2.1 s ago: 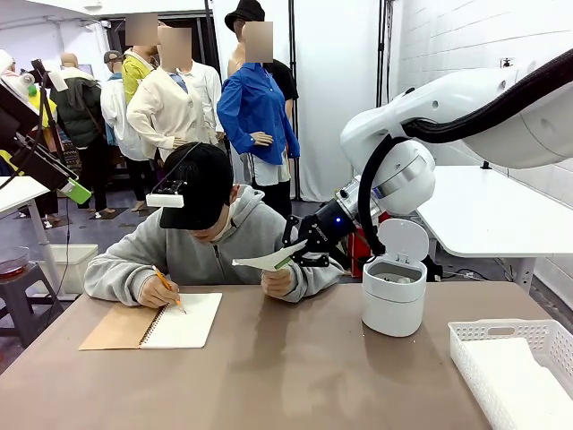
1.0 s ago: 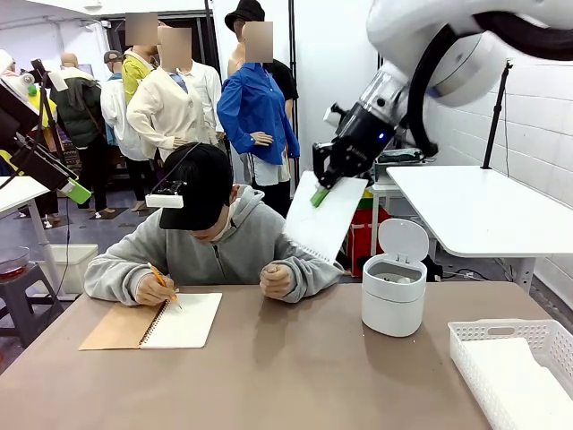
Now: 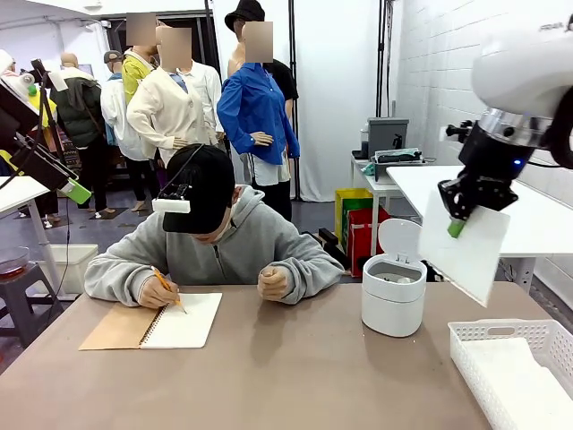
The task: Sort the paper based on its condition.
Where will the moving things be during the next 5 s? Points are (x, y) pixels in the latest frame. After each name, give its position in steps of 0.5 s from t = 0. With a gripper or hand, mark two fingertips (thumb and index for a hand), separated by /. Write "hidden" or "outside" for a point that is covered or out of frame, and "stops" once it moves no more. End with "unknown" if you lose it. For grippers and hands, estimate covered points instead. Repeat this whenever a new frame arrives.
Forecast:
white sheet of paper: (463, 245) (496, 264) (514, 277) (515, 285) (521, 328) (535, 357) (526, 351) (523, 355) (522, 358) (523, 362) (526, 373)
robot's right gripper: (456, 236)/(455, 236) (502, 263)/(501, 262) (501, 263)/(501, 263) (503, 268)/(502, 268) (512, 314)/(511, 314) (533, 348)/(532, 348) (521, 348)/(520, 348) (518, 337)/(517, 337) (515, 359)/(514, 358) (539, 376)/(523, 370) (571, 372)/(527, 359)

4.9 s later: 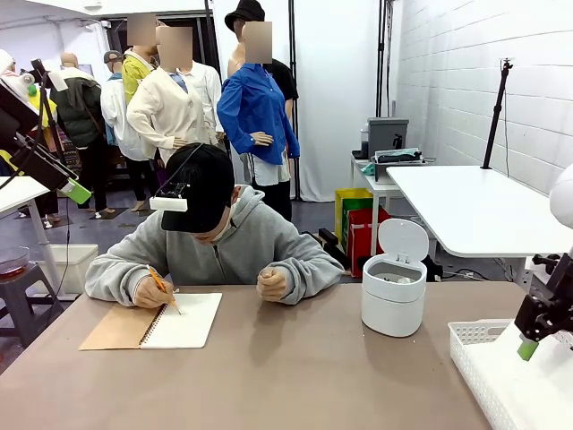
white sheet of paper: (526, 372) (528, 378) (524, 386) stops
robot's right gripper: (566, 375)/(527, 363) outside/(547, 359) outside/(558, 333) outside/(551, 319) outside/(552, 321) outside/(551, 321) (531, 283)/(489, 295) (428, 235)/(397, 245) (381, 184)/(352, 191) (352, 156)/(323, 162) (339, 157)/(309, 163)

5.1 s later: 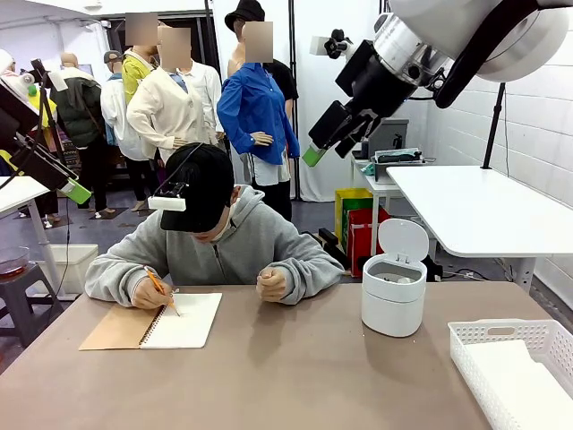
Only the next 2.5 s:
hand on the right: (264, 271)/(261, 279) (264, 271)/(261, 279) (264, 271)/(261, 279) (263, 272)/(259, 281) (254, 280)/(252, 288) (243, 288)/(244, 297)
robot's right gripper: (338, 157)/(308, 163) (335, 148)/(304, 153) (330, 142)/(300, 147) stops

